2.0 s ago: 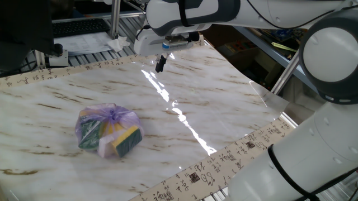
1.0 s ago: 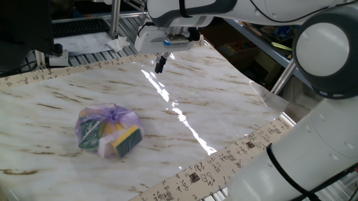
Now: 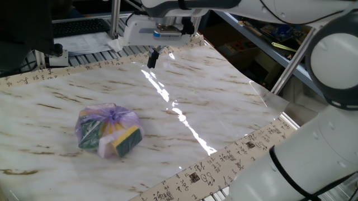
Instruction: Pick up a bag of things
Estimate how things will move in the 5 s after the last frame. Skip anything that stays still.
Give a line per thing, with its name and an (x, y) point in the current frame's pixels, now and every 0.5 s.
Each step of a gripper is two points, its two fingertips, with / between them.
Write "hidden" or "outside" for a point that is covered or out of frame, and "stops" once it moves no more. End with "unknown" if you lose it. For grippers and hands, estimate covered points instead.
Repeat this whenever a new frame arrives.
gripper: (151, 67)/(151, 67) (148, 65)/(148, 65) (147, 66)/(147, 66) (146, 69)/(146, 69) (145, 79)/(145, 79) (145, 83)/(145, 83) (146, 83)/(146, 83) (145, 83)/(145, 83) (145, 83)/(145, 83) (145, 83)/(145, 83) (142, 84)/(142, 84)

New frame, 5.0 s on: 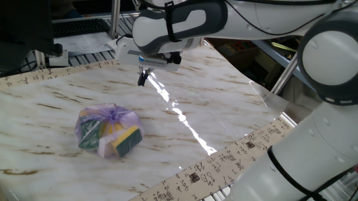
gripper: (142, 84)/(142, 84) (131, 90)/(131, 90) (121, 99)/(121, 99) (118, 103)/(118, 103) (115, 106)/(115, 106) (115, 106)/(115, 106) (115, 106)/(115, 106) (115, 106)/(115, 106) (123, 111)/(99, 108) (122, 112)/(98, 110) (122, 113)/(98, 111)

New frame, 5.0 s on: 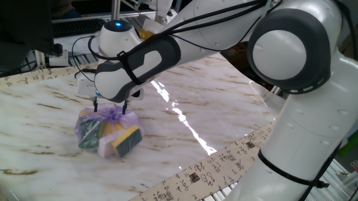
purple bag of sponges: (110, 130) (110, 130) (110, 130) (110, 130) (110, 130) (109, 131) (109, 131) (112, 122) (126, 113) (137, 107) (140, 104)
gripper: (122, 113)/(98, 111) (122, 113)/(98, 111) (122, 114)/(98, 112) (122, 114)/(98, 113) (122, 114)/(98, 113) (122, 114)/(98, 113) (111, 113)/(111, 113) (115, 106)/(115, 106) (127, 97)/(127, 97) (138, 90)/(138, 90) (144, 87)/(144, 87)

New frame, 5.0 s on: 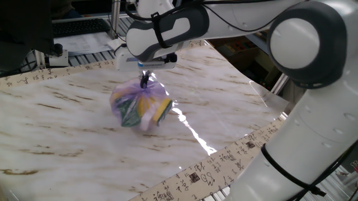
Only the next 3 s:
gripper: (143, 87)/(143, 87) (145, 86)/(145, 86) (146, 86)/(146, 86) (146, 86)/(146, 86) (146, 86)/(146, 86) (146, 86)/(146, 86) (156, 85)/(135, 88)

